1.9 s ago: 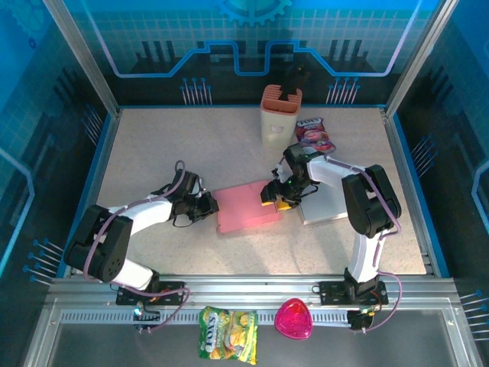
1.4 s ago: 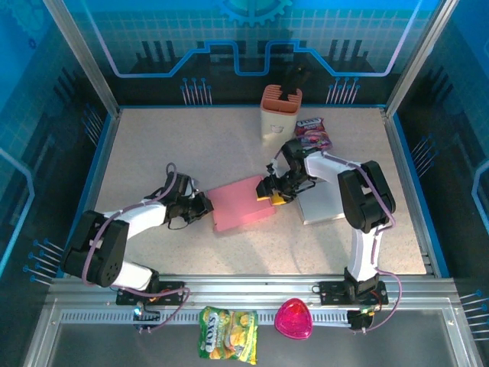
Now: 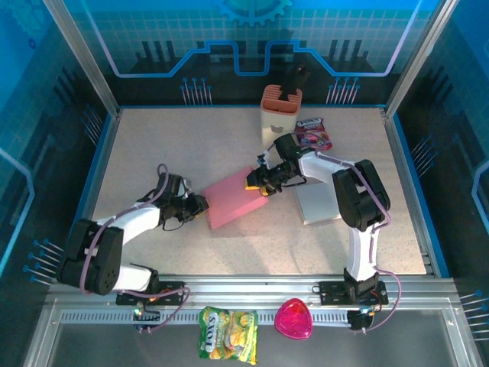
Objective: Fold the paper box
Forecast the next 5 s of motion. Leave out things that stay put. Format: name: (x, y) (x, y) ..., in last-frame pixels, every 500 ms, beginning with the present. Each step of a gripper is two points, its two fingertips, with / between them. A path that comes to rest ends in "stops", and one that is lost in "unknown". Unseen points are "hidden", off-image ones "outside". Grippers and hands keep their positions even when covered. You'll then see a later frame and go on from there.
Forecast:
pink paper box: (234, 198) (243, 198) (250, 200) (254, 203) (257, 207) (256, 205) (253, 199) stops
robot's left gripper: (204, 210)/(208, 207) (230, 188)/(240, 195) (232, 204)/(239, 220) (233, 204)/(239, 220) (234, 207)/(238, 221) (238, 203)/(242, 212) (237, 199)/(243, 208) (237, 199)/(244, 207) (237, 200)/(245, 208) (238, 200)/(244, 208) (235, 203)/(240, 211)
robot's right gripper: (245, 189)/(252, 193) (256, 186)/(261, 192) (267, 192)/(271, 201) (270, 202)/(273, 211) (270, 202)/(273, 214) (277, 189)/(281, 205) (285, 179)/(292, 194) (262, 188)/(270, 200) (263, 191)/(268, 199) (262, 190)/(268, 199) (294, 170)/(304, 174)

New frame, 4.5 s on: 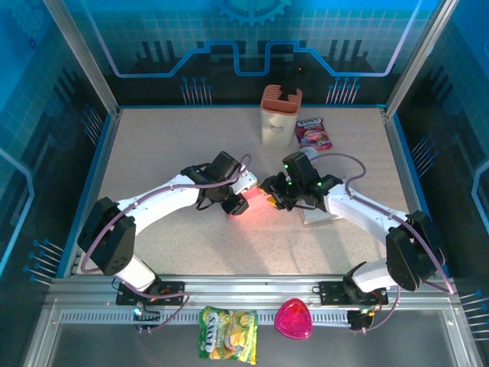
robot's left gripper: (238, 200)/(244, 208) (235, 203)/(241, 211) (230, 209)/(235, 217) (230, 209)/(235, 217) (230, 209)/(235, 217) (230, 209)/(234, 217) (230, 208)/(234, 215) (228, 205)/(235, 214) (224, 196)/(235, 206) (206, 198)/(213, 200) (213, 202)/(220, 203)
robot's right gripper: (262, 190)/(268, 199) (294, 170)/(304, 174) (277, 184)/(286, 182) (274, 186)/(279, 184) (277, 184)/(278, 184) (278, 183)/(279, 183) (279, 185)/(280, 185) (282, 188)/(282, 188) stops

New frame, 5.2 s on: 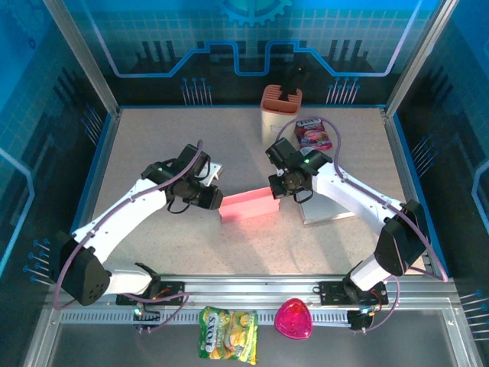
robot's right gripper: (281, 189)/(281, 189) (281, 189)/(281, 189) (281, 189)/(281, 189) (281, 189)/(281, 189) (281, 189)/(282, 188) (282, 188)/(282, 188) (282, 188)/(283, 188) (282, 189)/(283, 189) (278, 195)/(292, 193) (281, 186)/(291, 200) (278, 182)/(282, 200)

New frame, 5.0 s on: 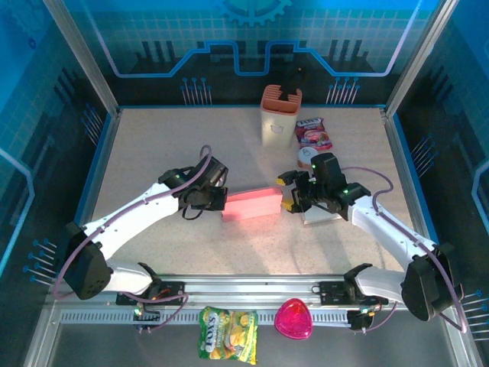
pink paper box: (251, 204) (251, 204) (250, 204) (250, 205) (250, 205) (251, 205) (251, 206) (252, 206) (254, 207) (257, 214) (252, 212)
robot's left gripper: (219, 203)/(219, 203) (219, 203)/(219, 203) (212, 203)/(223, 202) (213, 197)/(220, 194) (214, 204)/(220, 201) (215, 205)/(219, 203) (213, 201)/(221, 198) (218, 205)/(223, 203) (223, 206)/(226, 205) (224, 219)/(226, 219) (218, 221)/(225, 220)
robot's right gripper: (278, 183)/(283, 200) (279, 188)/(281, 199) (279, 191)/(282, 199) (280, 192)/(282, 199) (280, 192)/(282, 200) (280, 193)/(282, 200) (281, 194)/(283, 201) (281, 194)/(283, 202) (281, 184)/(288, 202) (284, 202)/(290, 221) (284, 207)/(294, 222)

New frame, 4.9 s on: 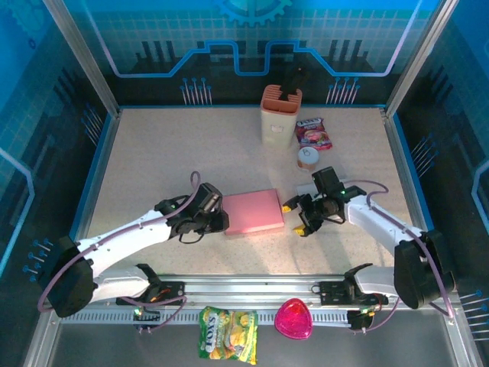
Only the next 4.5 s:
robot's left gripper: (220, 224)/(226, 223) (207, 206)/(214, 200) (190, 210)/(207, 193) (161, 192)/(181, 176) (139, 197)/(164, 184) (141, 195)/(167, 185) (146, 192)/(172, 186) (152, 173)/(177, 168) (147, 174)/(170, 166) (156, 185)/(180, 182)
robot's right gripper: (285, 212)/(294, 228) (277, 207)/(289, 213) (267, 209)/(280, 214) (331, 167)/(360, 177) (343, 193)/(372, 198) (325, 178)/(352, 179) (322, 173)/(349, 173) (318, 168)/(344, 166) stops

